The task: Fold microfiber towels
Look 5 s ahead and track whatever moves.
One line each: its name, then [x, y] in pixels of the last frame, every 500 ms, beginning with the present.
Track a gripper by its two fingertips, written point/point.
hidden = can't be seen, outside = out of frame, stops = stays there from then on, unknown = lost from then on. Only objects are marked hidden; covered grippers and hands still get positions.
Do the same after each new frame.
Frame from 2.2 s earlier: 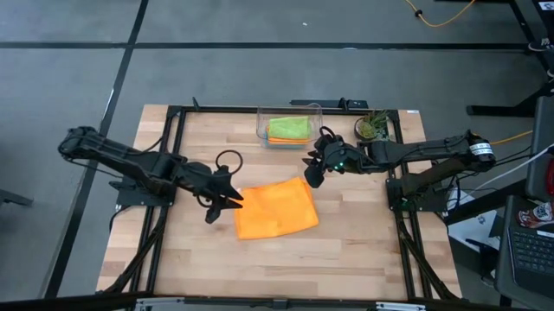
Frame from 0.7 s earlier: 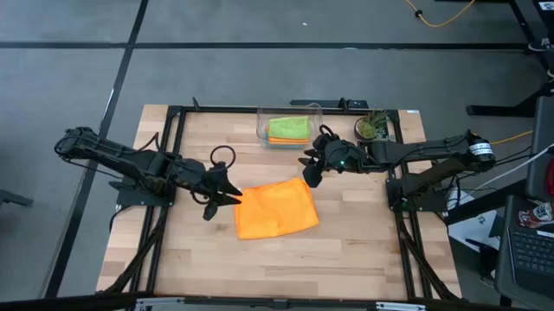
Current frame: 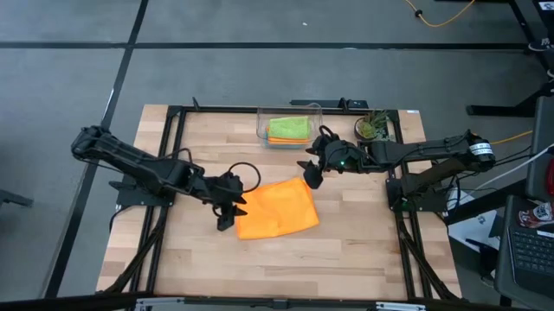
orange microfiber towel: [276, 209] [276, 209] [276, 209] [276, 209] [276, 209] [278, 208] [282, 205] stops
robot's left gripper: [247, 204]/[247, 214] [248, 205]/[249, 217] [249, 202]/[250, 214] [249, 203]/[250, 214] [247, 216]/[248, 227] [245, 220]/[249, 230] [233, 230]/[239, 239] [257, 211]/[261, 221] [252, 197]/[256, 207] [238, 200]/[243, 209] [258, 216]/[260, 227]
robot's right gripper: [297, 163]/[306, 152] [297, 163]/[305, 151] [297, 163]/[305, 151] [297, 167]/[304, 155] [293, 181]/[299, 168] [291, 187]/[299, 178] [311, 177]/[320, 168] [294, 192]/[301, 182] [299, 202]/[305, 191] [301, 200]/[307, 189] [303, 209]/[306, 196]

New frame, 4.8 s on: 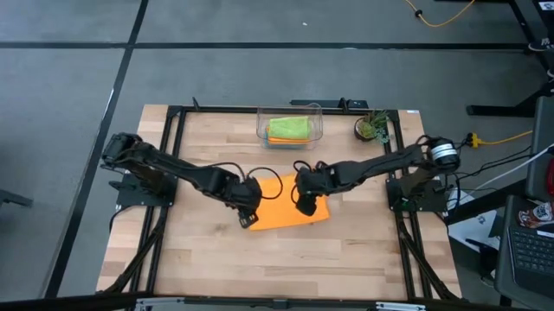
orange microfiber towel: [285, 202] [285, 201] [285, 203] [286, 212] [287, 220] [287, 220] [287, 220] [287, 217] [284, 212] stops
robot's left gripper: [247, 201]/[252, 211] [257, 214]/[261, 224] [258, 214]/[264, 222] [264, 242]/[273, 246] [285, 232]/[288, 240] [280, 221]/[278, 232] [285, 215]/[279, 226] [281, 213]/[278, 224] [277, 208]/[284, 215] [293, 213]/[292, 225] [286, 205]/[282, 217]
robot's right gripper: [300, 196]/[306, 184] [301, 212]/[308, 200] [310, 226]/[317, 215] [308, 204]/[316, 194] [315, 198]/[322, 186] [327, 206]/[333, 193] [324, 195]/[332, 185] [322, 194]/[330, 184] [324, 194]/[332, 184] [326, 201]/[332, 189] [323, 195]/[331, 185]

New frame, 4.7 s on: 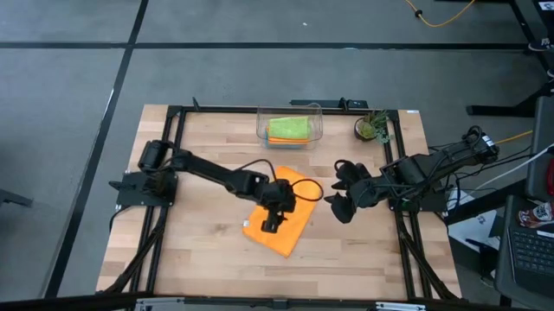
robot's left gripper: [289, 210]/[286, 221] [285, 205]/[279, 219] [280, 204]/[285, 217] [281, 201]/[290, 211] [280, 202]/[276, 216] [283, 198]/[276, 211] [280, 195]/[281, 209] [279, 195]/[282, 210] [277, 233]/[280, 249] [269, 243]/[274, 258] [269, 239]/[274, 254]
robot's right gripper: [325, 201]/[332, 189] [322, 194]/[330, 184] [323, 195]/[331, 186] [328, 200]/[336, 189] [329, 202]/[336, 190] [323, 203]/[330, 191] [322, 201]/[329, 191] [326, 206]/[331, 194] [326, 221]/[326, 205] [313, 235]/[310, 221] [313, 238]/[310, 224]

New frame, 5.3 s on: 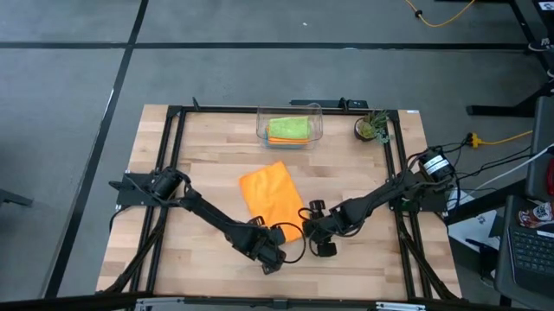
orange microfiber towel: [274, 206] [274, 208] [279, 218] [285, 228] [287, 233] stops
robot's left gripper: [267, 239]/[270, 249] [269, 248]/[269, 248] [280, 275]/[280, 275] [274, 259]/[274, 259] [271, 245]/[271, 245] [267, 233]/[269, 238] [261, 226]/[264, 235] [246, 217]/[250, 226] [251, 213]/[255, 223] [252, 211]/[255, 221] [244, 204]/[248, 213]
robot's right gripper: [311, 234]/[310, 225] [310, 228]/[310, 227] [323, 248]/[323, 248] [319, 243]/[319, 243] [309, 228]/[309, 228] [302, 216]/[303, 213] [296, 209]/[299, 201] [304, 190]/[305, 182] [317, 212]/[313, 202] [303, 246]/[301, 236] [285, 238]/[286, 230]

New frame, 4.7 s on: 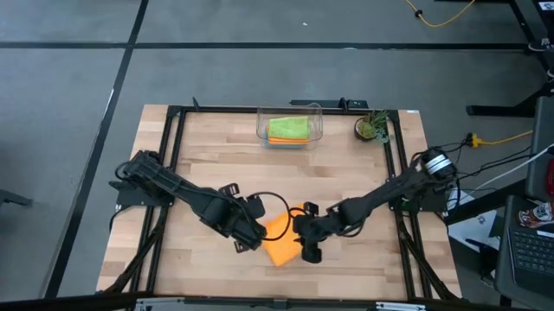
orange microfiber towel: [288, 234] [290, 236] [291, 238] [294, 225] [294, 225] [294, 225] [294, 225] [294, 225] [293, 225] [289, 217] [285, 206]
robot's left gripper: [245, 212]/[248, 222] [246, 198]/[250, 207] [246, 198]/[251, 207] [246, 198]/[251, 207] [246, 199]/[251, 208] [247, 199]/[252, 208] [249, 199]/[254, 208] stops
robot's right gripper: [295, 241]/[295, 232] [283, 232]/[286, 224] [288, 236]/[284, 228] [273, 223]/[269, 215] [308, 223]/[308, 214] [329, 225]/[328, 219] [320, 231]/[320, 226] [304, 240]/[304, 234] [294, 231]/[297, 217] [292, 223]/[288, 210] [284, 212]/[281, 198]

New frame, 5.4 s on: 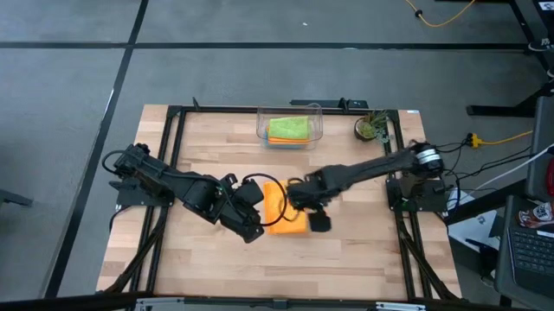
orange microfiber towel: [285, 206] [285, 206] [285, 206] [285, 206] [285, 206] [285, 206] [285, 206] [284, 208] [283, 212] [287, 229] [292, 247]
robot's left gripper: [254, 203]/[258, 212] [270, 212]/[272, 222] [272, 221]/[274, 235] [271, 227]/[271, 242] [256, 215]/[256, 230] [275, 224]/[277, 239] [275, 227]/[276, 241] [274, 226]/[274, 239] [273, 233]/[273, 236] [277, 256]/[277, 256] [281, 276]/[281, 276]
robot's right gripper: [312, 217]/[310, 202] [319, 238]/[315, 223] [314, 235]/[310, 220] [309, 240]/[305, 225] [306, 241]/[302, 226] [306, 241]/[302, 226] [304, 241]/[301, 227] [302, 238]/[301, 224] [302, 233]/[302, 227] [310, 248]/[310, 247] [315, 265]/[315, 265]

